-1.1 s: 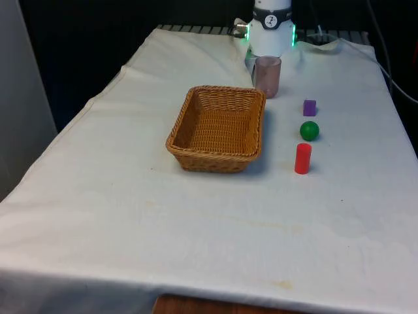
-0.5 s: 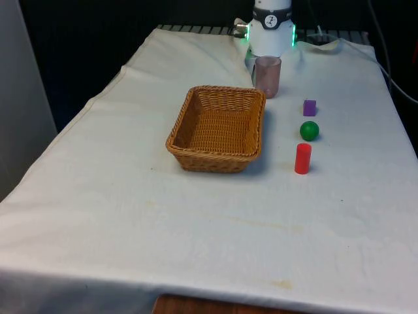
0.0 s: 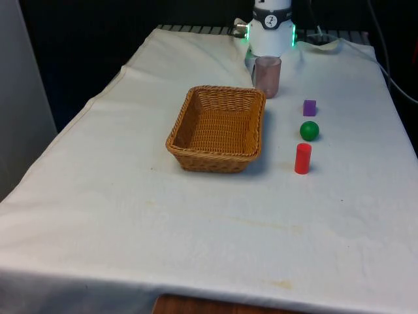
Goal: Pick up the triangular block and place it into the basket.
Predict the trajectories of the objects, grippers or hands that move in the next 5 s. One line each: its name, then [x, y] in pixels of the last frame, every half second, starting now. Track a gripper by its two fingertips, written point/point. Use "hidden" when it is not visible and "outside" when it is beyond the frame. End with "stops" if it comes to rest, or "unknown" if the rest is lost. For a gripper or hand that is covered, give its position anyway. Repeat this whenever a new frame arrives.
purple triangular block: [310, 108] [310, 108] [310, 108] [310, 108] [310, 108] [310, 108] [310, 108] [310, 108] [310, 108] [311, 103] [314, 98]
black two-finger gripper: outside outside outside [283, 46]/[325, 50] [285, 55]/[326, 59] [288, 71]/[327, 75] [290, 84]/[328, 88] [293, 95]/[330, 99] [295, 103]/[328, 105] [300, 101]/[326, 103] [305, 97]/[323, 98]

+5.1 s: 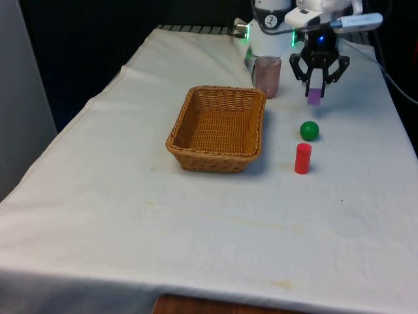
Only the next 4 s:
purple triangular block: [314, 97] [313, 88] [311, 78] [290, 80] [268, 84] [245, 94] [223, 108] [217, 118] [223, 128]
black two-finger gripper: [306, 96]/[322, 97] [305, 87]/[322, 89] [302, 78]/[320, 79] [282, 80]/[300, 82] [260, 83]/[277, 85] [238, 94]/[254, 96] [217, 107]/[233, 109] [205, 116]/[227, 119] [196, 117]/[231, 122]

